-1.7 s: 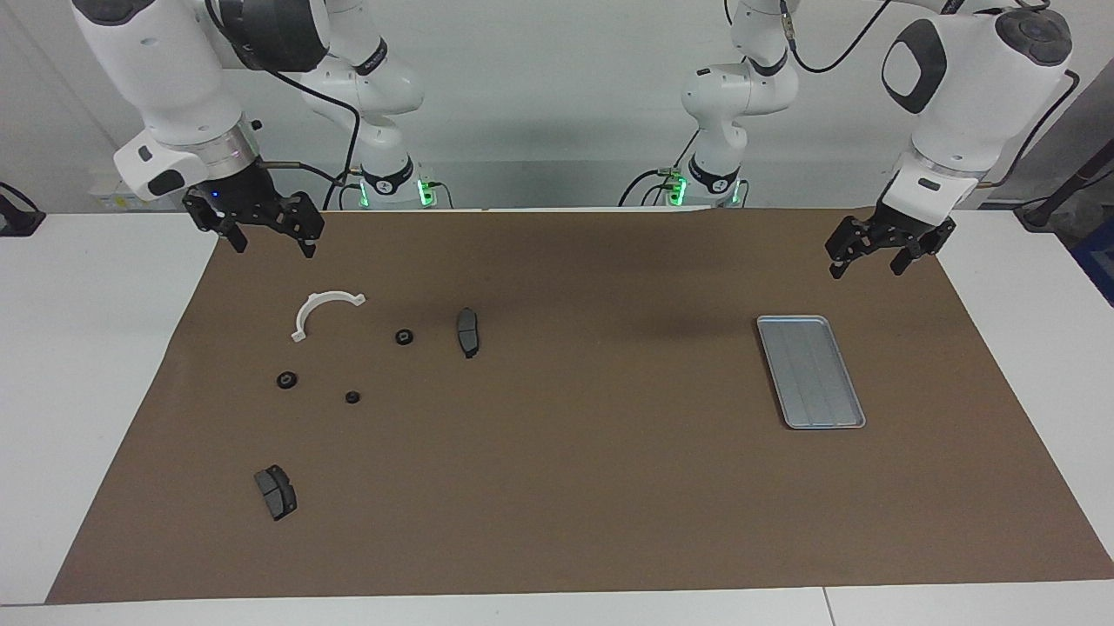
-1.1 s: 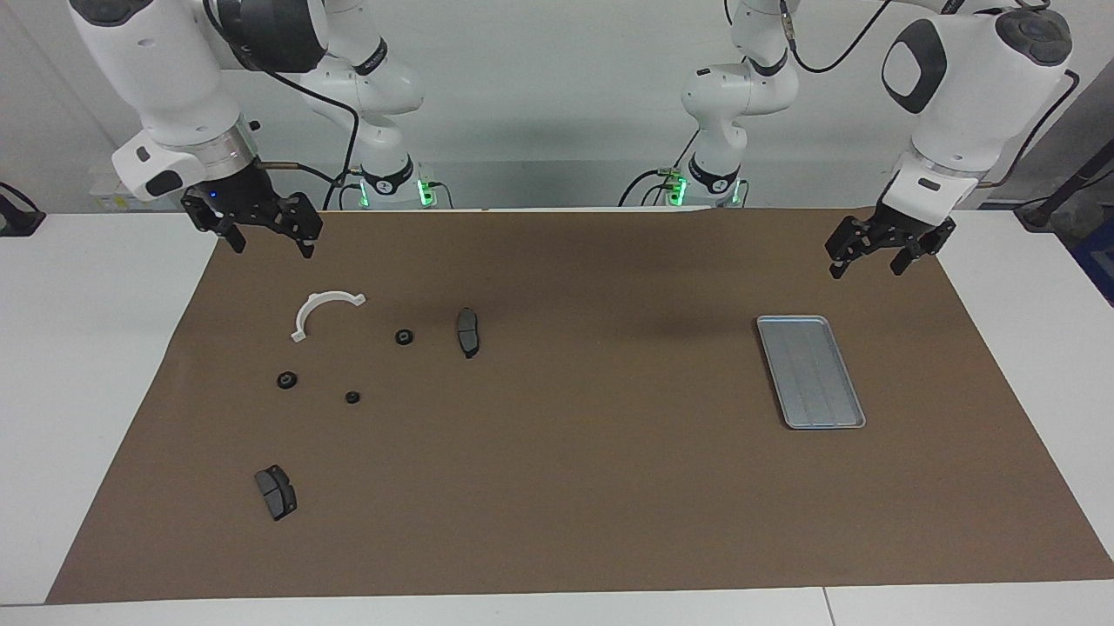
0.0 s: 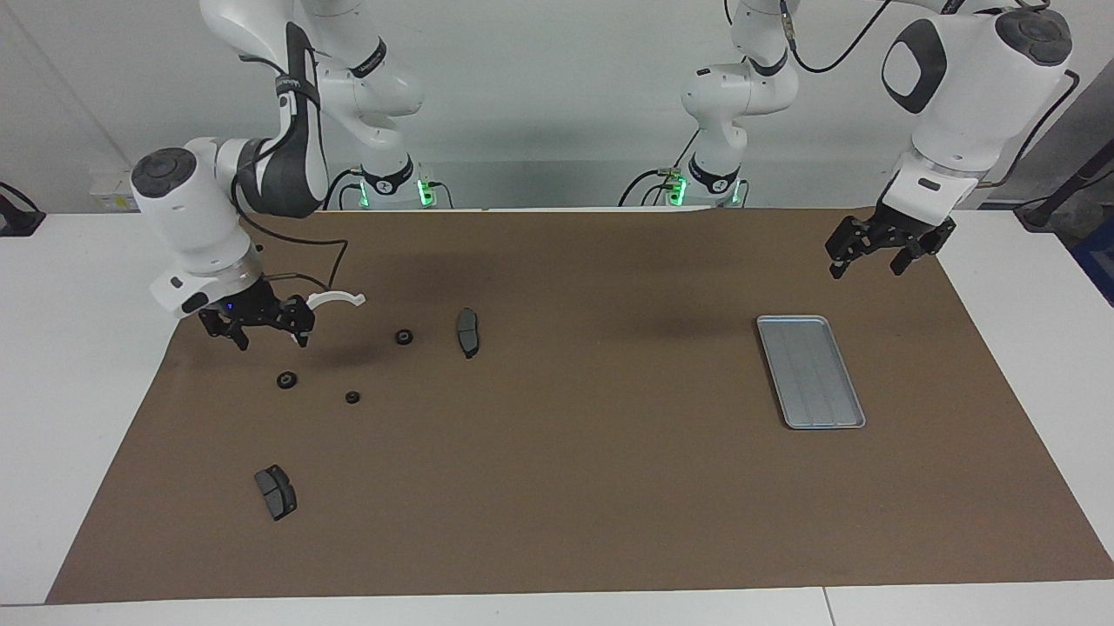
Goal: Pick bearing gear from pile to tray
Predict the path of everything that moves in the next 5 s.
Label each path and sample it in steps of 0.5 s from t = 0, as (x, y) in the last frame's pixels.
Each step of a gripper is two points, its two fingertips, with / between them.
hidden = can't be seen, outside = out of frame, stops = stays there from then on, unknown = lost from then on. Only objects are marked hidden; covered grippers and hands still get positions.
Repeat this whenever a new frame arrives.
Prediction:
black bearing gear: (287, 379) (287, 379) (287, 379) (287, 379) (306, 377) (380, 369) (487, 356) (562, 357) (592, 351) stops
robot's left gripper: (840, 273)/(896, 269) (840, 273)/(896, 269) (840, 273)/(896, 269) (840, 273)/(896, 269) (840, 273)/(896, 269) (840, 273)/(896, 269) (840, 273)/(896, 269) (840, 273)/(896, 269) (842, 269)/(899, 265) (836, 268)/(894, 264) (754, 281)/(809, 276)
robot's right gripper: (247, 346)/(302, 343) (263, 374)/(313, 372) (260, 376)/(309, 375) (274, 379)/(299, 378) (281, 380)/(300, 380) (374, 370)/(392, 371) (480, 355)/(498, 357) (558, 356)/(575, 359) (592, 351)/(609, 355) (579, 342)/(616, 351) (502, 350)/(550, 360)

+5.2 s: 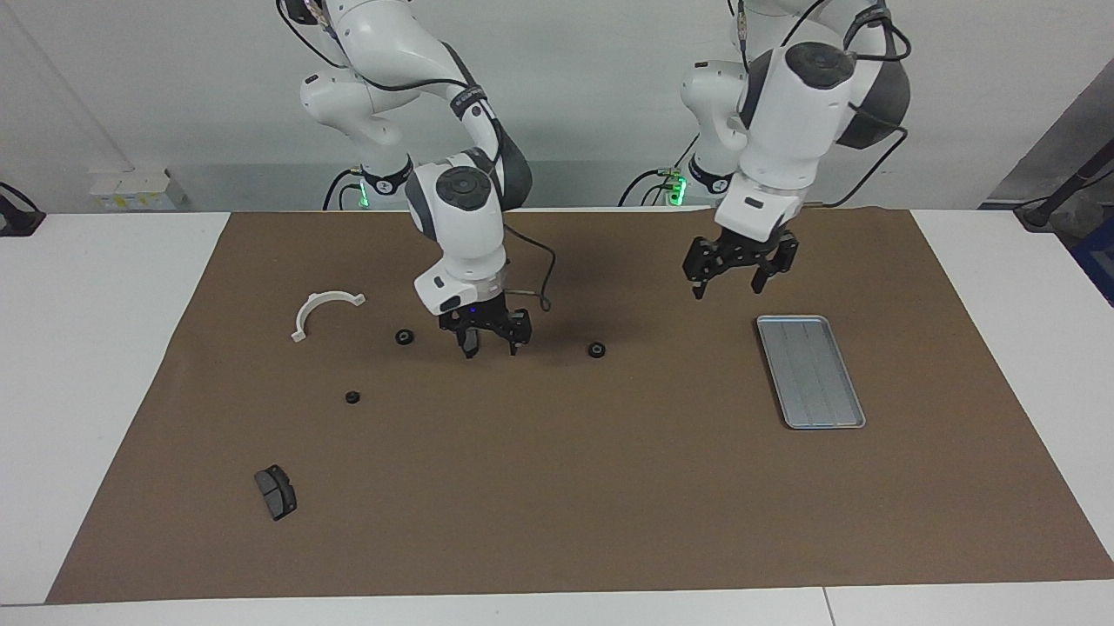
black bearing gear: (595, 349) (595, 349) (595, 349) (595, 349) (595, 349) (657, 372) (763, 386) (813, 362) stops
black bearing gear: (404, 336) (404, 336) (404, 336) (404, 336) (404, 338) (439, 339) (509, 336) (582, 343) (586, 347) stops
robot's left gripper: (698, 296)/(752, 291) (602, 342)/(652, 338) (578, 364)/(623, 359) (582, 362)/(615, 359) (586, 359)/(602, 357) (622, 376)/(638, 373) (769, 395)/(785, 391) (813, 371)/(832, 370) (787, 369)/(833, 366) (671, 376)/(715, 366) (581, 352)/(624, 350)
robot's right gripper: (462, 343)/(510, 351) (409, 340)/(455, 344) (382, 342)/(427, 345) (391, 338)/(422, 339) (397, 341)/(414, 342) (406, 342)/(423, 343) (499, 339)/(516, 340) (575, 345)/(592, 348) (581, 350)/(599, 353) (546, 356)/(592, 364) (442, 377)/(491, 383)

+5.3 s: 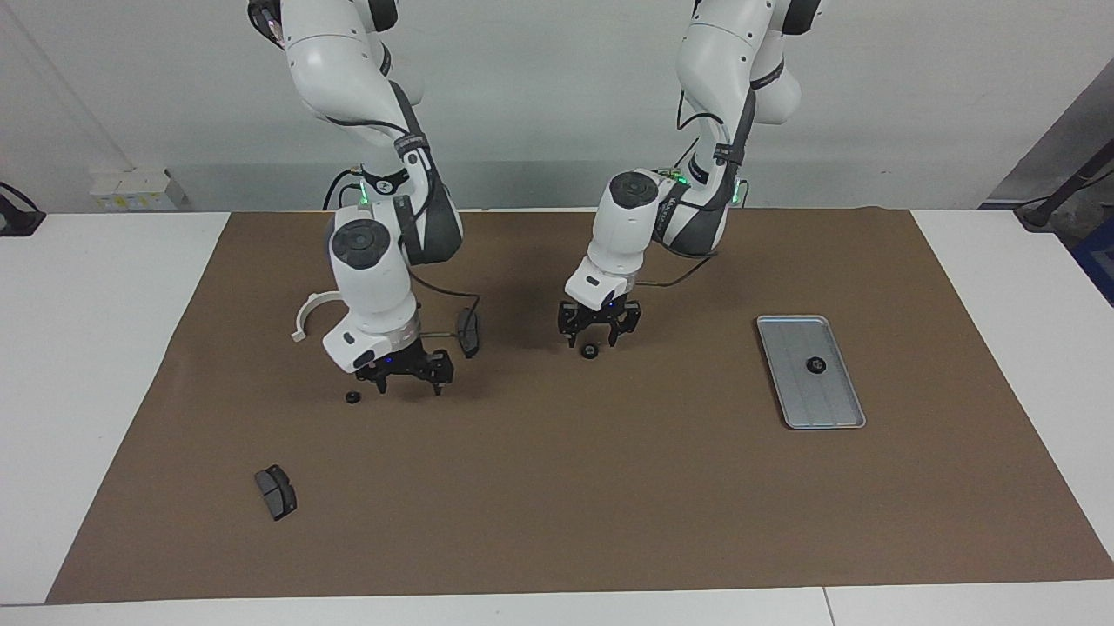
black bearing gear: (588, 349) (588, 349) (588, 349) (588, 349) (639, 366) (741, 364) (818, 362) (808, 362) (796, 366) (785, 369) (785, 369)
small black bearing gear: (352, 396) (352, 396) (351, 397) (350, 398) (414, 376) (511, 354) (589, 339) (598, 345) stops
robot's left gripper: (571, 346)/(608, 345) (574, 349)/(603, 349) (574, 354)/(599, 356) (578, 355)/(594, 356) (645, 382)/(662, 381) (798, 387)/(815, 385) (821, 364)/(837, 363) (806, 369)/(823, 367) (784, 374)/(806, 371) (764, 380)/(810, 376) (648, 364)/(696, 367)
robot's right gripper: (387, 389)/(438, 391) (324, 402)/(375, 399) (331, 400)/(365, 397) (343, 403)/(356, 402) (414, 375)/(427, 375) (524, 343)/(537, 343) (587, 346)/(599, 346) (591, 347)/(608, 347) (536, 348)/(586, 352) (371, 317)/(427, 327) (227, 287)/(287, 297)

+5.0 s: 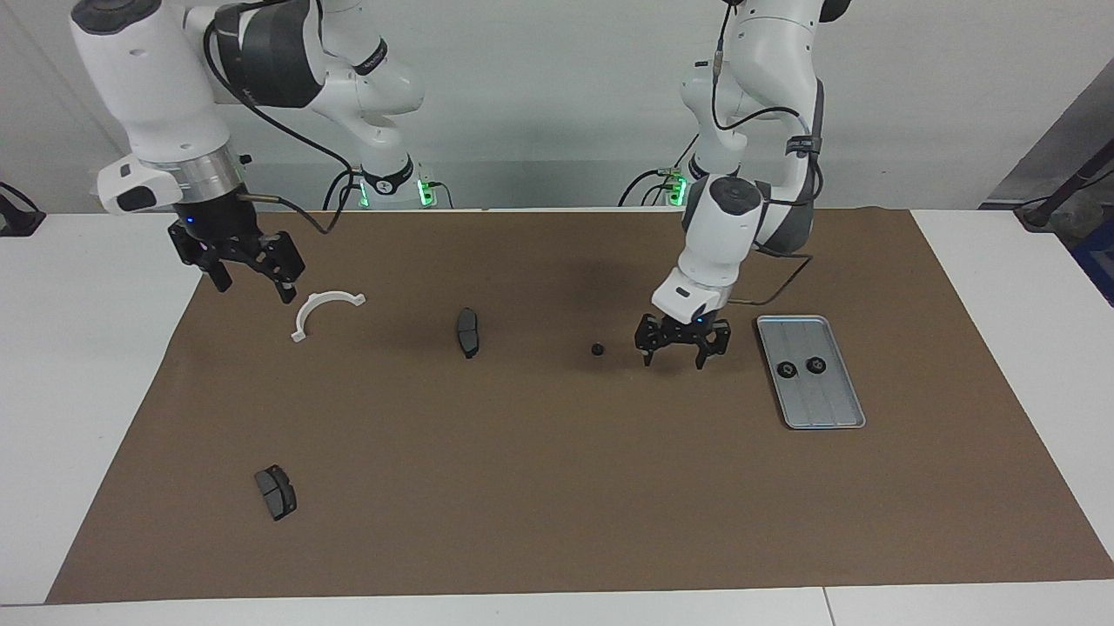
small black bearing gear: (595, 349) (595, 349) (595, 349) (595, 349) (614, 357) (687, 371) (801, 378) (826, 384) stops
robot's left gripper: (651, 365)/(699, 368) (592, 343)/(634, 351) (582, 355)/(613, 359) (585, 354)/(604, 357) (590, 356)/(602, 358) (695, 382)/(706, 380) (813, 386)/(821, 381) (827, 391)/(835, 385) (819, 396)/(843, 381) (815, 385)/(851, 365) (825, 336)/(871, 318)
robot's right gripper: (230, 288)/(290, 299) (237, 253)/(299, 262) (259, 250)/(321, 257) (270, 247)/(332, 253) stops

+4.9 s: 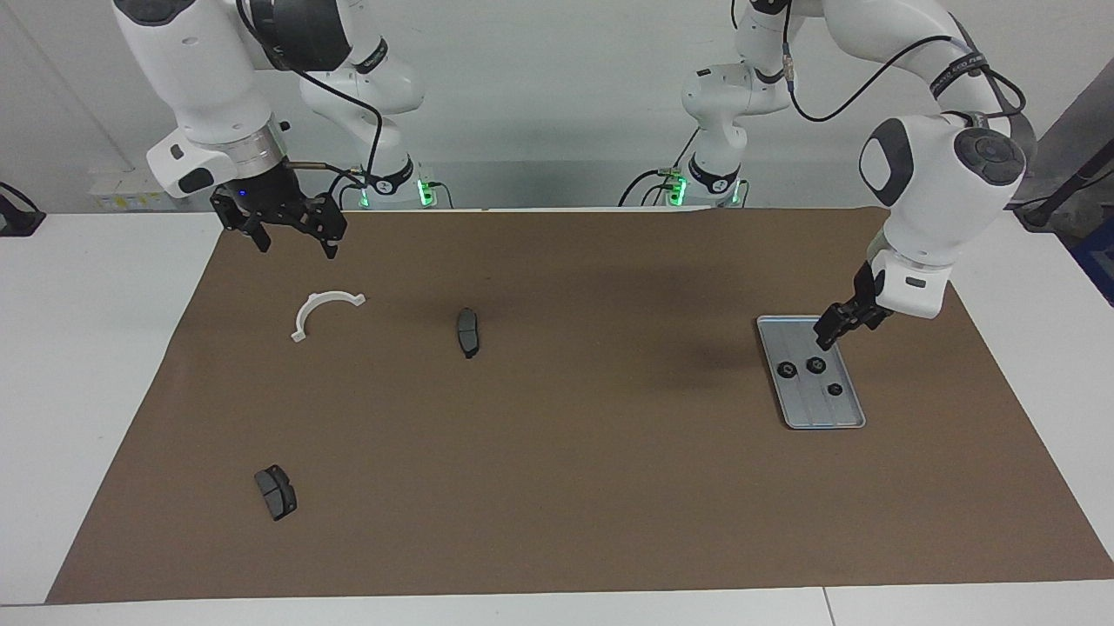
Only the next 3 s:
robot's left gripper: (827, 345)/(870, 326) (830, 288)/(885, 277) (839, 267)/(900, 263) (841, 279)/(903, 275) (826, 277)/(886, 276) (815, 269)/(874, 270) (817, 269)/(877, 269)

